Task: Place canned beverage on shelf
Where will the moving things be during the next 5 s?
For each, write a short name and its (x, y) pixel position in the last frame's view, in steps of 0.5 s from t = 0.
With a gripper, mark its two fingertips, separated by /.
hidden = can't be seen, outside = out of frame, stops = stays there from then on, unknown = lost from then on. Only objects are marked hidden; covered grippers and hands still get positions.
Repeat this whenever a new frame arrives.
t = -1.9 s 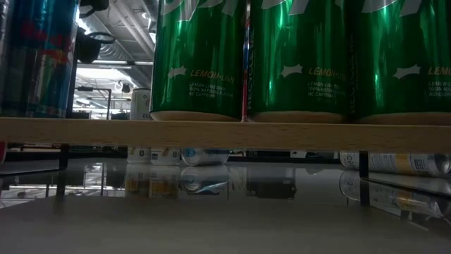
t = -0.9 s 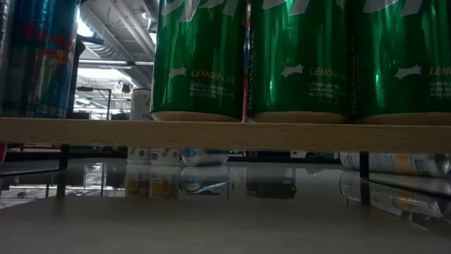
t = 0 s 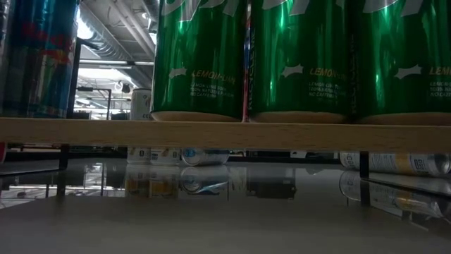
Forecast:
black robot gripper: outside outside (7, 106)/(53, 102) (7, 106)/(53, 102) (7, 106)/(53, 103) (7, 115)/(56, 111) (7, 119)/(59, 116) (4, 124)/(54, 121) (1, 129)/(47, 126) (0, 135)/(37, 131) (0, 139)/(32, 136)

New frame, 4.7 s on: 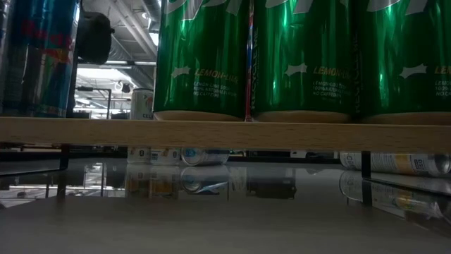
red and blue beverage can: hidden hidden hidden hidden hidden hidden hidden (4, 143) (20, 142) (46, 141) (86, 138)
black robot gripper: (0, 138)/(32, 134) (0, 140)/(32, 137) (0, 141)/(31, 140) (0, 141)/(29, 140) (0, 142)/(26, 140) (0, 143)/(25, 141) (0, 142)/(25, 141) (0, 141)/(35, 140) (7, 140)/(58, 139) (29, 138)/(86, 136) (69, 134)/(119, 128)

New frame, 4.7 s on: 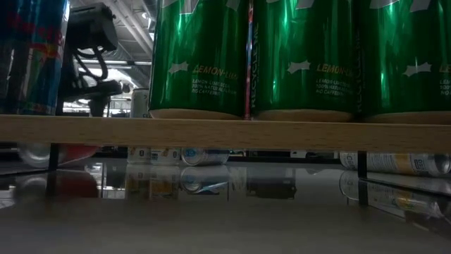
red and blue beverage can: (58, 140) (100, 136) (119, 128) (125, 122) (133, 107) (147, 86) hidden hidden hidden hidden hidden
white Celsius can: (141, 126) (144, 126) (154, 126) stops
black robot gripper: (41, 137)/(97, 134) (83, 132)/(130, 126) (106, 121)/(143, 114) (110, 115)/(146, 107) (120, 96)/(154, 85) (133, 81)/(165, 67) (145, 63)/(177, 49) (158, 45)/(189, 32) (174, 25)/(207, 15) (182, 16)/(217, 8) (183, 14)/(218, 7)

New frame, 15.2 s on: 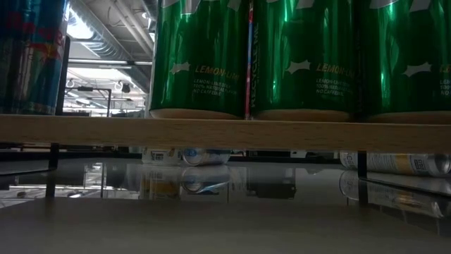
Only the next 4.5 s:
black robot gripper: outside outside (194, 14)/(243, 11) (187, 25)/(239, 21) (181, 34)/(234, 30) (180, 38)/(233, 34) (180, 42)/(233, 38) (180, 42)/(233, 39) (180, 42)/(233, 39) (180, 37)/(235, 33)

